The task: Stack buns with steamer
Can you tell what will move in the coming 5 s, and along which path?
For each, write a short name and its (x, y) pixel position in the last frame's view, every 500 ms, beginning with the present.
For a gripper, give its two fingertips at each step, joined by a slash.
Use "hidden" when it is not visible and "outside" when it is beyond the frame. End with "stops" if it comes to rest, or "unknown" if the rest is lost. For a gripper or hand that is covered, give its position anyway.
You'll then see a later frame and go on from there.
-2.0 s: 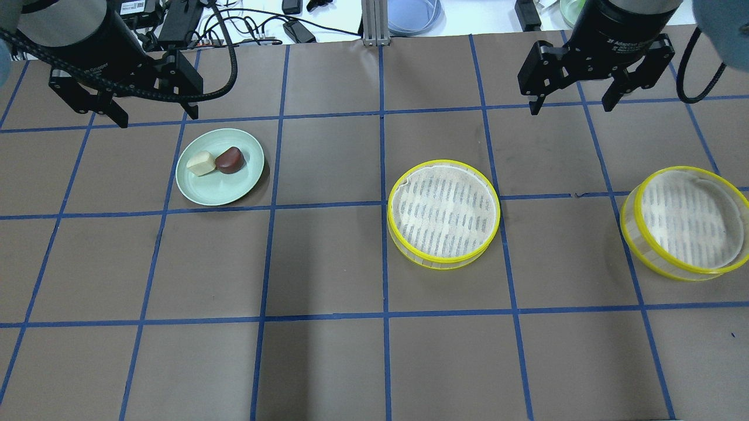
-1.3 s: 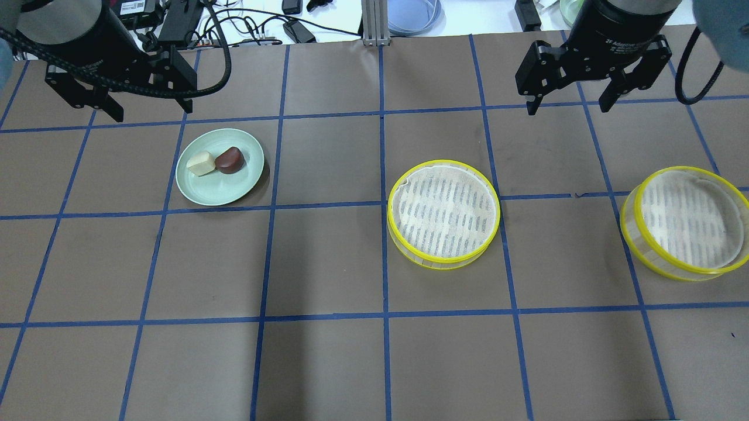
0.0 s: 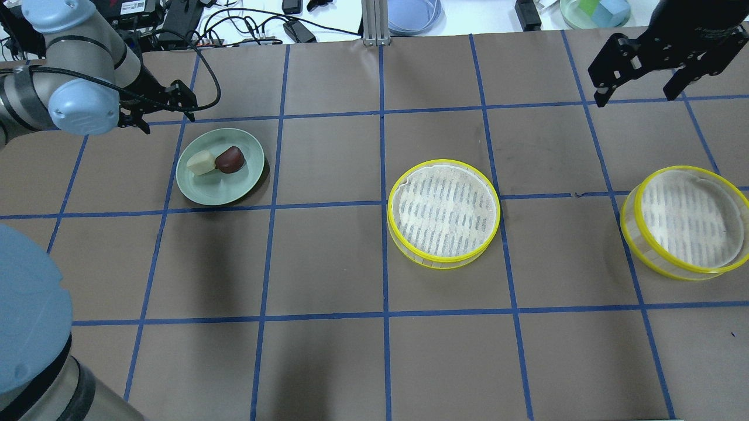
white bun: (200, 164) (200, 164) (200, 164) (201, 164) (205, 162) (207, 156) (220, 135) (322, 149) (414, 163) (446, 174) (468, 186)
yellow-rimmed steamer basket: (687, 223) (687, 223) (687, 223) (687, 223) (687, 223) (688, 225) (690, 228) (690, 207) (684, 188) (643, 175) (590, 170)
robot's left gripper: (151, 131)/(192, 120) (178, 154)/(215, 140) (182, 160)/(218, 146) (186, 163)/(219, 150) (194, 162)/(214, 155) (198, 151)/(201, 150) (213, 126)/(216, 125) (325, 136)/(327, 135) (414, 160)/(417, 158) (427, 177)/(447, 166) (418, 187)/(459, 165)
robot's right gripper: (601, 103)/(665, 97) (662, 119)/(722, 110) (726, 158)/outside (736, 203)/outside (731, 218)/outside (730, 219)/outside (741, 214)/(745, 213) outside (746, 171)/outside (698, 156)/(702, 154) (643, 149)/(648, 148)

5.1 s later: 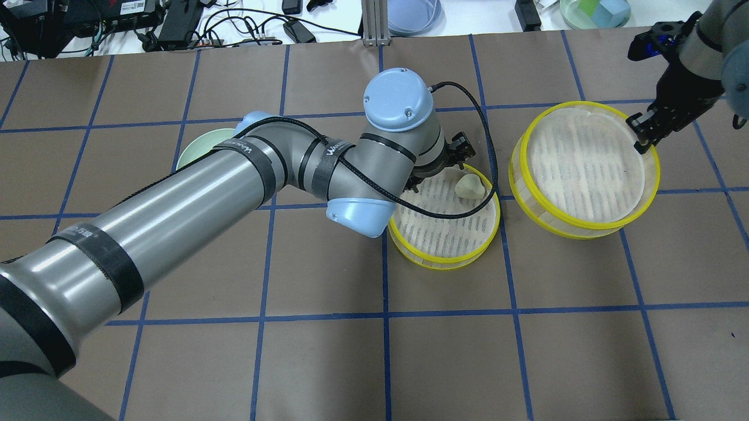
yellow-rimmed steamer basket: (584, 170) (558, 174) (490, 183) (472, 189) (454, 196) (446, 201) stops
robot's left gripper: (417, 186)/(458, 165) (365, 144)/(406, 122) (249, 108)/(290, 89) (173, 125)/(213, 112) (181, 148)/(219, 135) (184, 160)/(221, 147) (194, 166)/(231, 153) (210, 168)/(245, 155) (226, 171)/(253, 161) (238, 161)/(238, 161) (234, 144)/(235, 144)
robot's right gripper: (639, 150)/(644, 148) (617, 155)/(621, 153) (544, 166)/(548, 165) (501, 177)/(505, 176) (501, 181)/(505, 180) (497, 185)/(501, 183) (494, 186)/(499, 184) (476, 163)/(517, 151) (487, 103)/(546, 92) (504, 84)/(571, 76) (523, 93)/(593, 88)

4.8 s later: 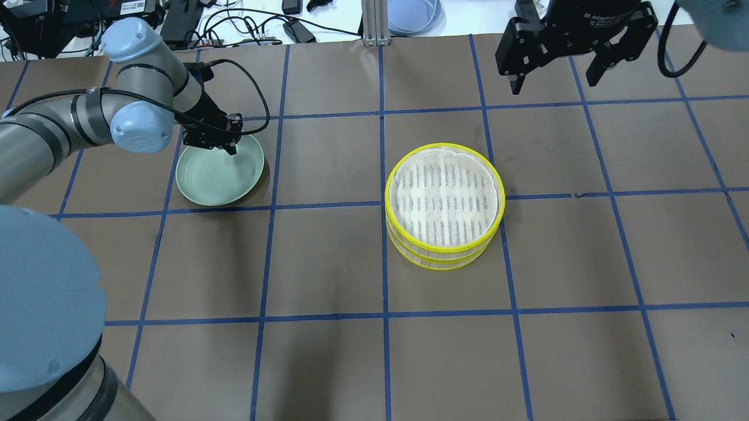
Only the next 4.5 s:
robot's left gripper: (234, 150)/(234, 150) (249, 140)/(249, 139) (333, 145)/(334, 145) (403, 172)/(403, 172) (417, 194)/(425, 193) (393, 191)/(439, 180) (290, 134)/(338, 124) (193, 110)/(248, 101) (170, 111)/(229, 101) (168, 115)/(226, 106)

